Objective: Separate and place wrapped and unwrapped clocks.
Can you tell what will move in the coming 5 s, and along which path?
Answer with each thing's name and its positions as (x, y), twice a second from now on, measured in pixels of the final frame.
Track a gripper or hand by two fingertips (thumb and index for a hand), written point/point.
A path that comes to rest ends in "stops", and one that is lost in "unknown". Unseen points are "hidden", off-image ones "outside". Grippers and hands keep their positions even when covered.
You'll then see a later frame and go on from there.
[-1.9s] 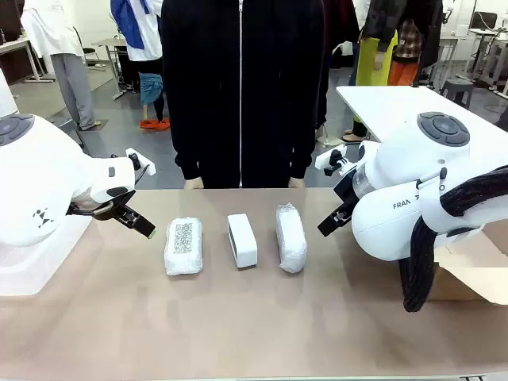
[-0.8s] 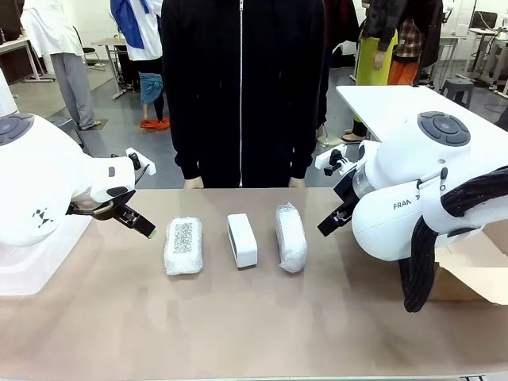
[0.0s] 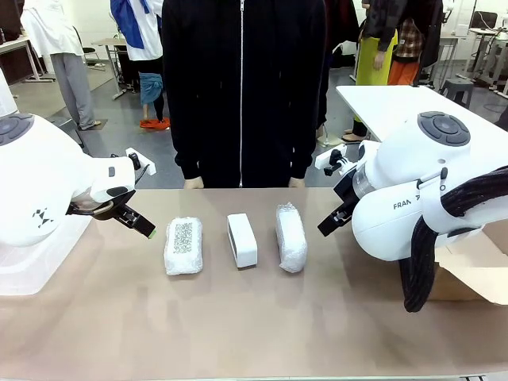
hand on the left: (202, 195)/(194, 206) (202, 195)/(194, 206) (202, 195)/(194, 206) (202, 195)/(194, 206) (202, 195)/(194, 206) (203, 192)/(193, 205) (207, 177)/(188, 195) (211, 168)/(185, 190) stops
robot's left gripper: (150, 234)/(123, 218) (145, 221)/(119, 205) (112, 190)/(91, 172) (78, 180)/(64, 160) (72, 190)/(61, 170) (69, 194)/(58, 174) stops
robot's right gripper: (350, 212)/(323, 231) (339, 195)/(314, 216) (350, 158)/(332, 184) (379, 147)/(365, 172) (381, 150)/(369, 174) stops

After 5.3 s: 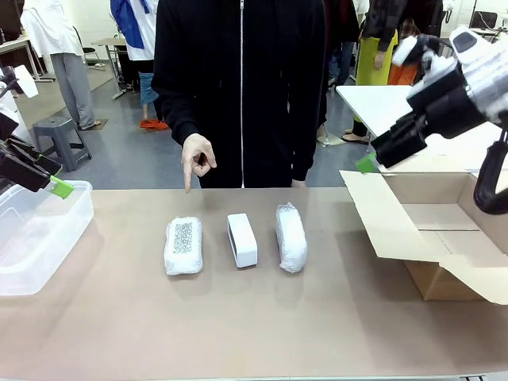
hand on the left: (214, 167)/(187, 192) (215, 167)/(189, 193) (214, 167)/(188, 192) (212, 164)/(187, 187) (210, 158)/(187, 179) outside outside outside outside outside outside
robot's right gripper: (374, 146)/(360, 168) (265, 150)/(225, 149) (219, 204)/(176, 204) (211, 220)/(169, 221) (211, 226)/(169, 228) (199, 231)/(159, 234) (204, 228)/(165, 232) (206, 237)/(169, 240) (202, 238)/(164, 242) stops

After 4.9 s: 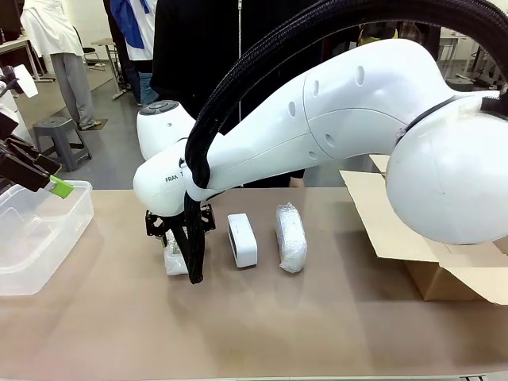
bubble-wrapped clock with QR label: (183, 246) (184, 246) (184, 245) (184, 239) (183, 216) (183, 193) (181, 188) (180, 188) (180, 188) (222, 169) (306, 145)
hand on the left: outside outside outside (208, 137)/(187, 157) outside outside outside outside outside outside (201, 195)/(194, 206)
robot's right gripper: (202, 240)/(166, 243) (201, 244)/(166, 246) (194, 245)/(176, 246) (200, 235)/(171, 237) (206, 190)/(172, 192) (204, 185)/(167, 187) (200, 185)/(162, 186) (200, 184)/(163, 186) (200, 184)/(163, 186) (224, 172)/(188, 174) (341, 130)/(304, 130)

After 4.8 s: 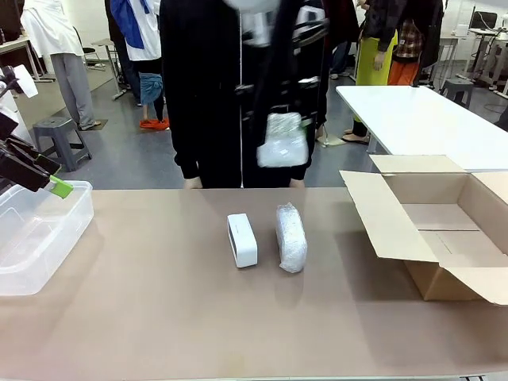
bubble-wrapped clock with QR label: (283, 141) (339, 152) (395, 164) (416, 174) (427, 184) (439, 194) (435, 209) (431, 223) stops
robot's right gripper: (298, 138)/(262, 140) (399, 145)/(362, 143) (424, 164)/(387, 159) (433, 168)/(395, 163) (457, 172)/(423, 174) (455, 192)/(424, 193) (450, 210)/(418, 210) (461, 204)/(422, 204) (488, 167)/(444, 167) (497, 150)/(450, 148) (497, 148)/(449, 144)

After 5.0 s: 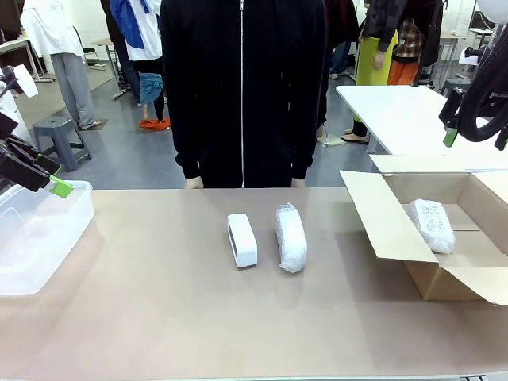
hand on the left: (202, 195)/(195, 206) (202, 195)/(195, 206) (202, 195)/(195, 206) (202, 195)/(195, 206) (201, 195)/(194, 206) (201, 195)/(194, 206) (201, 195)/(194, 206) (202, 195)/(195, 206) (202, 195)/(194, 206) (192, 194)/(184, 205) (193, 194)/(185, 205)
hand on the right: (291, 195)/(296, 206) (291, 195)/(296, 206) (291, 195)/(296, 206) (291, 195)/(296, 206) (289, 195)/(294, 206) (289, 195)/(294, 206) (290, 195)/(295, 206) (291, 194)/(296, 205) (291, 142)/(306, 148) (272, 162)/(288, 182) (271, 161)/(287, 180)
robot's right gripper: (497, 148)/(449, 144) (497, 147)/(449, 144) (497, 147)/(449, 144) (448, 145)/(409, 148) (366, 146)/(346, 162) (341, 144)/(331, 160) (350, 153)/(347, 174) stops

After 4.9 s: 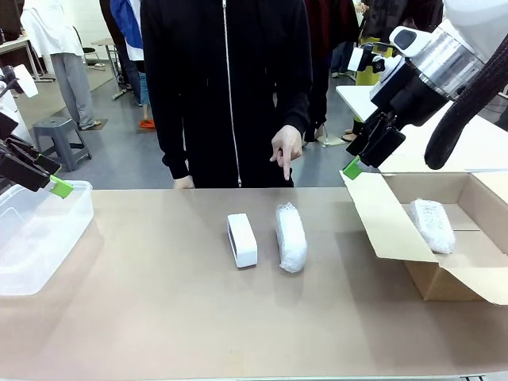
bubble-wrapped white clock: (291, 238) (291, 238) (291, 238) (291, 238) (291, 238) (291, 238) (291, 238) (291, 238) (293, 238) (293, 230) (292, 194)
hand on the right: (271, 160)/(287, 179) (272, 162)/(288, 183) (275, 160)/(288, 180) (275, 160)/(288, 180) (275, 160)/(288, 180) (275, 160)/(288, 180) (275, 160)/(288, 179) (275, 160)/(288, 179) (276, 160)/(288, 179) (277, 149)/(290, 167) (278, 131)/(292, 149)
robot's right gripper: (351, 153)/(348, 174) (351, 153)/(348, 174) (322, 170)/(305, 187) (316, 198)/(283, 211) (318, 209)/(284, 219) (318, 215)/(285, 225) (313, 219)/(280, 228) (310, 226)/(278, 234) (302, 229)/(281, 235) (298, 230)/(285, 234) (302, 182)/(282, 187)

